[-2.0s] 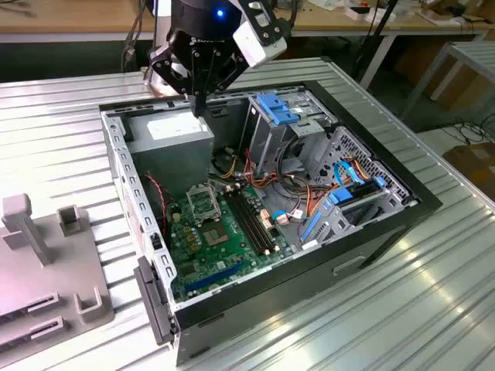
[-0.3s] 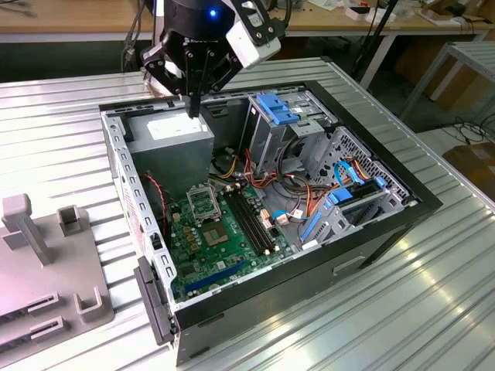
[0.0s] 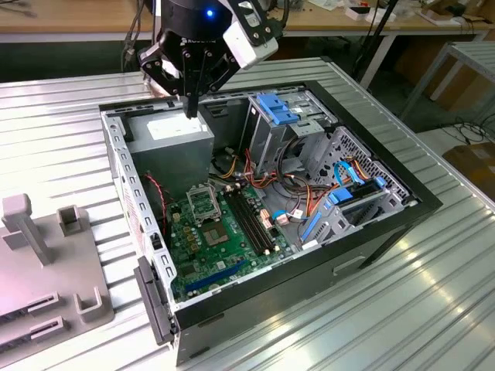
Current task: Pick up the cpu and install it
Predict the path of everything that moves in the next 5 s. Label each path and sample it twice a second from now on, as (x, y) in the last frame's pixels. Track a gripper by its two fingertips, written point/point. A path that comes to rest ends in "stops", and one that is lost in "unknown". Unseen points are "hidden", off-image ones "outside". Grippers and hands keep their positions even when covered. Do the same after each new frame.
gripper: (191, 114)/(190, 114) (188, 114)/(187, 114) (184, 115)/(184, 115) (181, 115)/(181, 115) (179, 116)/(178, 116) (176, 116)/(175, 116) (173, 117)/(172, 117) (170, 117)/(169, 117) (167, 118)/(166, 118) (164, 118)/(164, 118) (162, 118)/(162, 118)

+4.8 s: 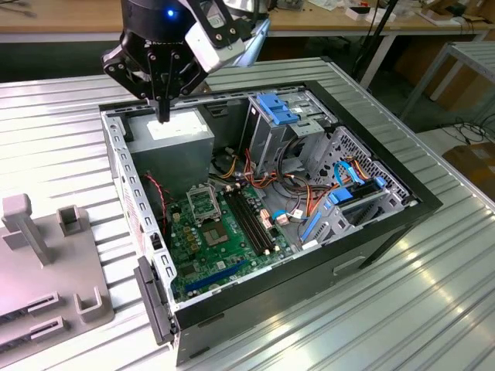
gripper: (163, 118)/(162, 118) (161, 118)/(161, 118) (161, 118)/(161, 118) (160, 119)/(160, 119) (158, 119)/(158, 119) (155, 119)/(155, 119) (151, 120)/(151, 120) (148, 120)/(148, 120) (146, 121)/(145, 121) (143, 121)/(142, 121) (139, 122)/(138, 122)

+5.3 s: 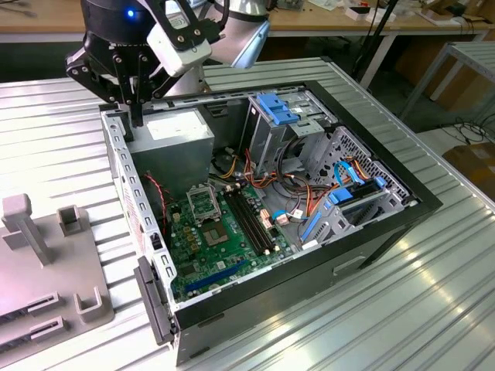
gripper: (136, 122)/(136, 122) (133, 123)/(132, 123) (129, 123)/(129, 123) (126, 124)/(126, 124) (123, 124)/(122, 124) (119, 125)/(119, 125) (116, 125)/(116, 126) (112, 126)/(112, 126) (105, 127)/(104, 127) (96, 129)/(96, 129) (90, 130)/(89, 130)

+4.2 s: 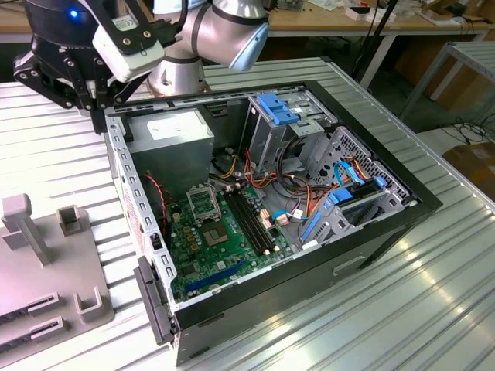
gripper: (101, 128)/(100, 128) (94, 129)/(93, 129) (88, 130)/(87, 130) (82, 131)/(82, 131) (76, 132)/(76, 132) (70, 133)/(69, 133) (65, 134)/(64, 134) (58, 136)/(58, 136) (52, 137)/(51, 137) (46, 138)/(46, 138) (41, 139)/(40, 139)

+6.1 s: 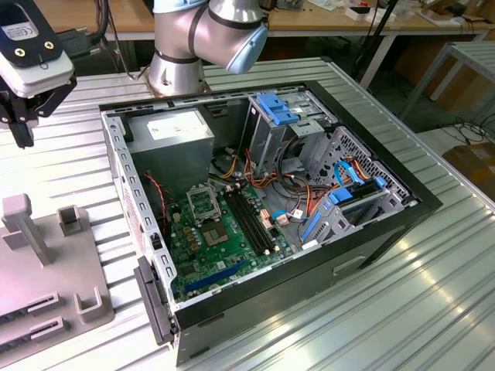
gripper: (26, 141)/(26, 141) (20, 142)/(20, 142) (14, 143)/(13, 143) (9, 144)/(8, 144) (1, 145)/(1, 146) outside outside outside outside outside outside

